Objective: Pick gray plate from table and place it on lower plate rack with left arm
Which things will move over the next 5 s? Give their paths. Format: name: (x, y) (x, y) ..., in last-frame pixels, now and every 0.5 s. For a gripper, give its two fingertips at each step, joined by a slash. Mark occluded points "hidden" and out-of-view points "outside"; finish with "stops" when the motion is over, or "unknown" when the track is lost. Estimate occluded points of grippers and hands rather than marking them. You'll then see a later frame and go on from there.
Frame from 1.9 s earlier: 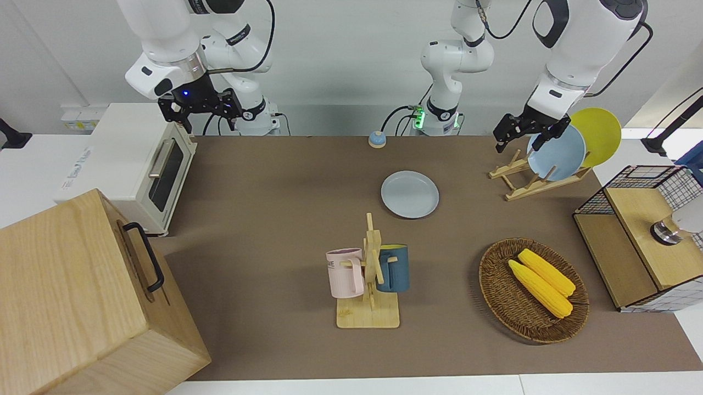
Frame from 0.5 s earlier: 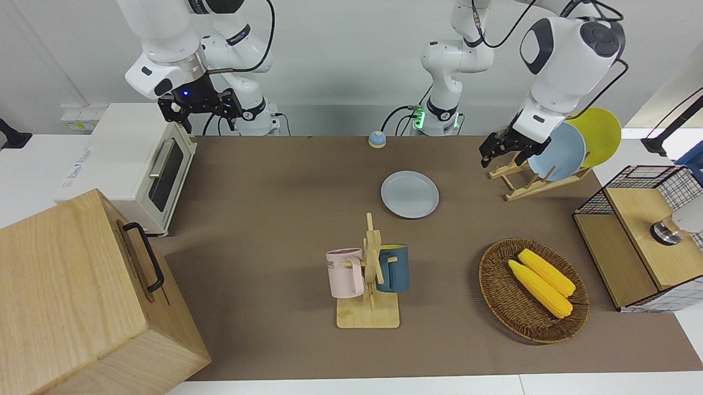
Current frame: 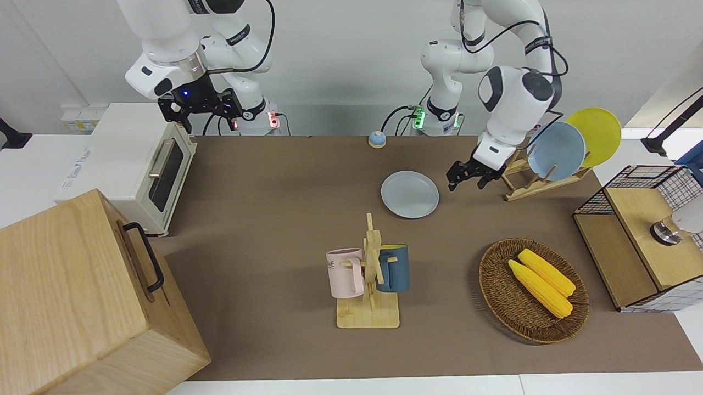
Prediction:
gray plate: (410, 194) (410, 194) (410, 194) (410, 194) (409, 197) (409, 200) (412, 200) (437, 183) (462, 166) (487, 152) (510, 151)
robot's left gripper: (454, 187)/(481, 185) (435, 192)/(460, 190) (427, 197)/(451, 193) (432, 198)/(438, 197) (434, 197)/(435, 197) (434, 197)/(435, 197) (438, 185)/(439, 184) (471, 155)/(472, 154) (494, 141)/(495, 141) (516, 136)/(517, 135) (540, 134)/(541, 133)

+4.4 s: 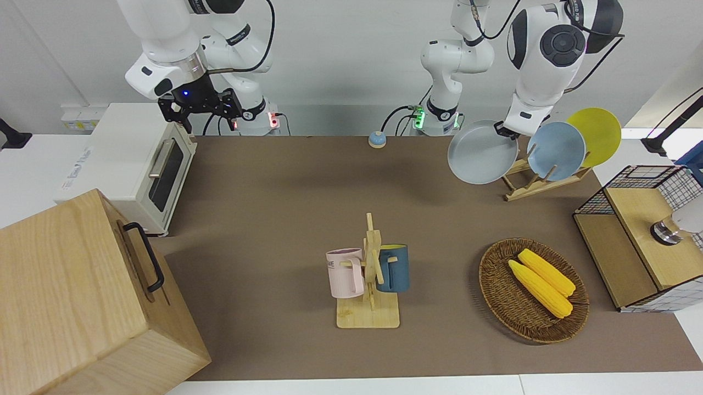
gray plate: (482, 153) (505, 151) (529, 150) (550, 150) (543, 158) (537, 164) (530, 169) (529, 169) (525, 168) stops
robot's left gripper: (512, 136)/(514, 136) (533, 135)/(535, 134) (567, 128)/(568, 128) (578, 128)/(579, 128) (569, 138)/(570, 137) (560, 143)/(561, 142) (553, 147)/(554, 146) (548, 148)/(549, 147) (546, 147)/(547, 147) (539, 151)/(553, 142) (526, 155)/(554, 138)

